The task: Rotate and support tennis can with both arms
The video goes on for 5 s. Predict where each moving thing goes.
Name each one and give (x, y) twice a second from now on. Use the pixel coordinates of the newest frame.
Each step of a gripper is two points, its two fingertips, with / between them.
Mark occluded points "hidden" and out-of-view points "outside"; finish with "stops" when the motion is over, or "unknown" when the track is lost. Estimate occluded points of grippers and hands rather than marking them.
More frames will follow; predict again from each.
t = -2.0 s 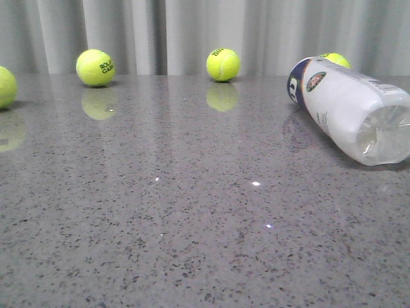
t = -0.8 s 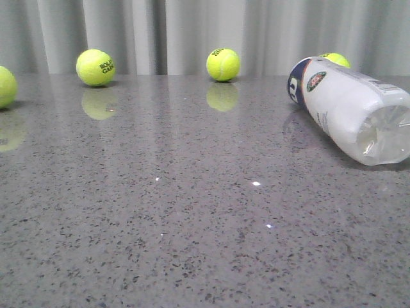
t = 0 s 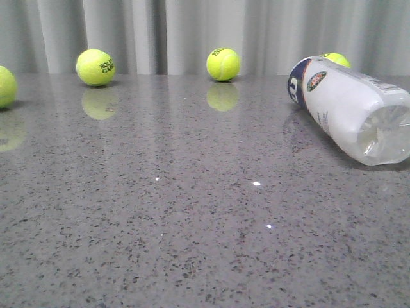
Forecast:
white Wilson tennis ball can: (351, 109) (351, 109) (351, 109) (354, 109) (352, 92) (274, 33) (221, 85) (218, 101) (220, 101) (220, 100) (219, 97)
robot's right gripper: outside outside (351, 85)/(403, 89) (329, 129)/(376, 133) (330, 112)/(370, 115) (255, 73)/(272, 56) (227, 131)/(224, 105) (224, 147)/(221, 121) (226, 153)/(222, 123) (227, 139)/(223, 108) (227, 129)/(224, 98)

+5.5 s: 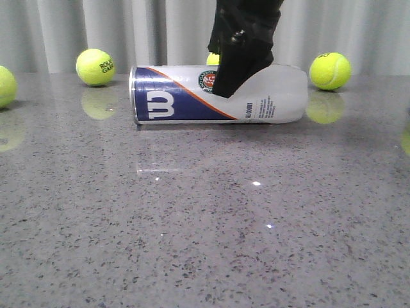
robot's right gripper: (235, 121)/(235, 90) (243, 70)/(257, 46) outside outside outside outside outside stops

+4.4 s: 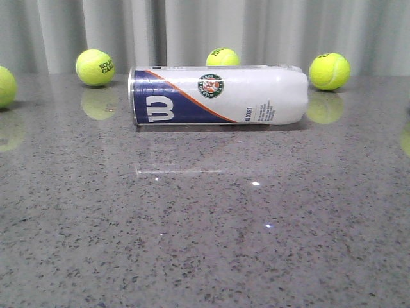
white Wilson tennis ball can: (218, 94) (218, 94) (218, 94) (218, 94) (218, 94) (225, 92) (217, 70) (143, 24) (74, 44) (21, 80) (14, 105)
robot's left gripper: outside outside outside (50, 78)/(82, 43) (124, 101)/(149, 69) (163, 108)/(179, 86) (177, 75)/(177, 74) outside outside outside outside

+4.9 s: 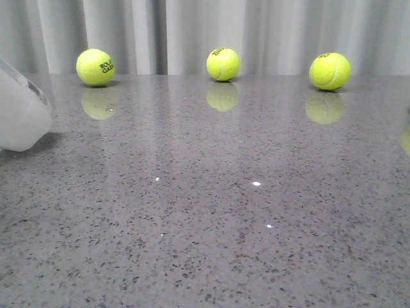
white Wilson tennis ball can: (15, 105) (6, 103) (6, 93) (5, 87) stops

